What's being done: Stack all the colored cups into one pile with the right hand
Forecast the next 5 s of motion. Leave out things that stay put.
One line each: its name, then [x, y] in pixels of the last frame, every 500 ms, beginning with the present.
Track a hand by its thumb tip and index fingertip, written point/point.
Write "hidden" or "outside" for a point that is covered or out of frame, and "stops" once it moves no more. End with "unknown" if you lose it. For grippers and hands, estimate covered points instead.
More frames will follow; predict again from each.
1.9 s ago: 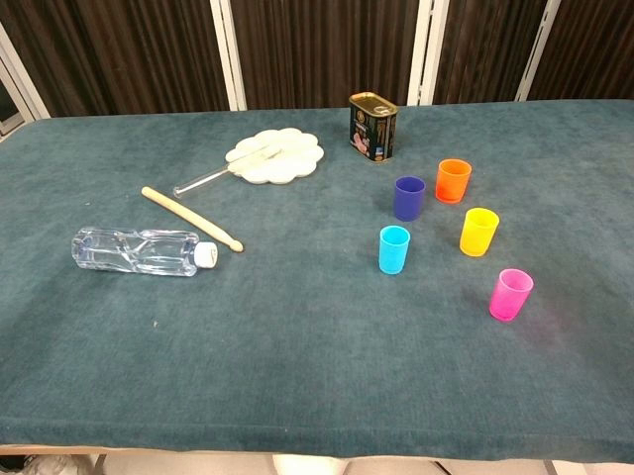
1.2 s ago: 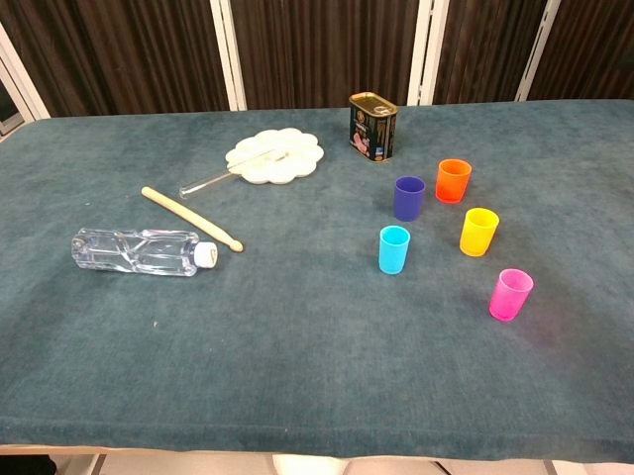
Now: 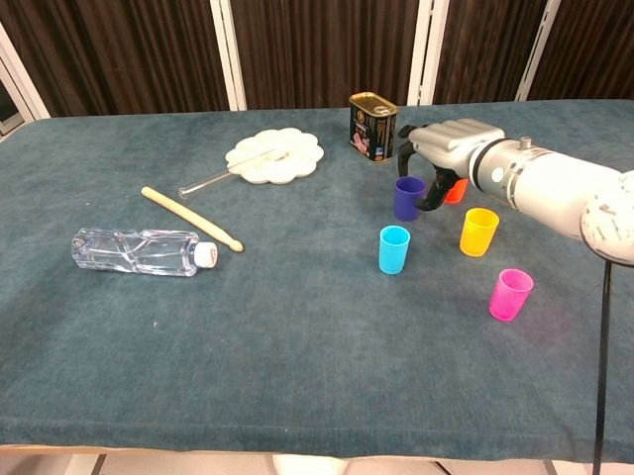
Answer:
dark blue cup: [408, 198] [408, 169] [469, 139] [454, 172] [453, 180] [453, 180] [453, 180] [453, 180] [453, 180] [453, 180] hidden
yellow cup: [478, 232] [478, 232] [478, 232] [478, 232] [478, 232] [478, 232] [478, 233] [474, 119] [469, 143] [457, 168] hidden
right robot hand: [417, 204]/[403, 176] [415, 175]/[404, 146] [477, 141]/[467, 110] [466, 163]/[449, 123] [472, 175]/[437, 108] [509, 229]/[477, 192] [489, 235]/[473, 210] [484, 123]/[478, 89] [475, 147]/[469, 121] [460, 162]/[442, 109] [434, 220]/[399, 163]

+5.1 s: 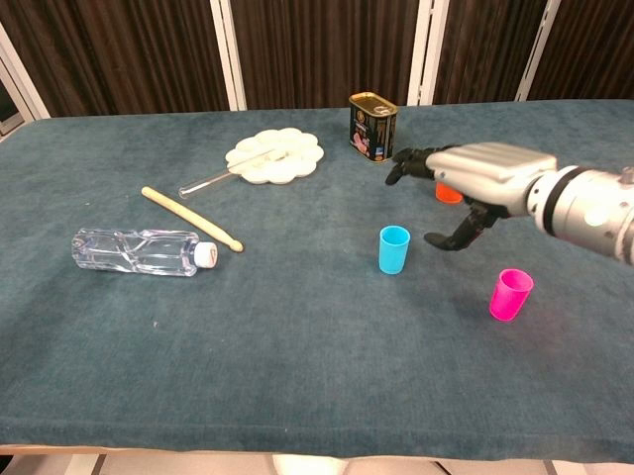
light blue cup: [393, 249] [391, 248] [419, 168] [456, 148] [461, 157] [454, 177] stops
pink cup: [510, 295] [510, 295] [510, 295] [510, 295] [510, 295] [510, 295] [510, 295] [511, 296] [504, 260] [482, 115] [470, 137]
right robot hand: [427, 237]/[388, 182] [394, 256]/[377, 233] [420, 176]/[408, 149] [454, 155]/[446, 130] [460, 155]/[452, 117] [474, 222]/[441, 155] [509, 310]/[451, 246] [518, 306]/[483, 271] [513, 267]/[492, 243] [485, 121]/[476, 89] [470, 142]/[464, 117]

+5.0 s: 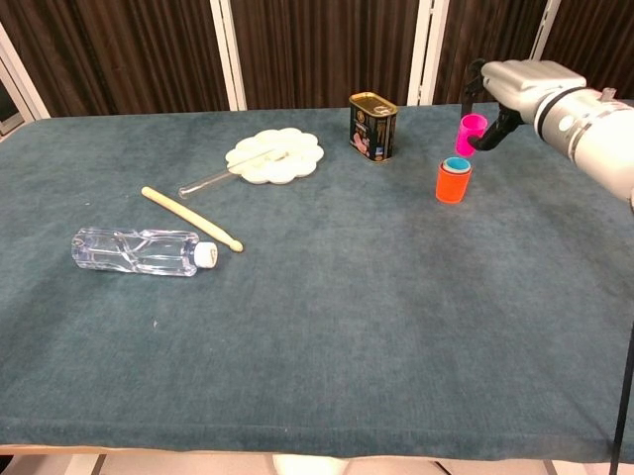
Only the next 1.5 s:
pink cup: [471, 135] [456, 171] stops
right robot hand: [471, 141]/[465, 117] [461, 158]/[449, 120] [494, 158]/[474, 83] outside

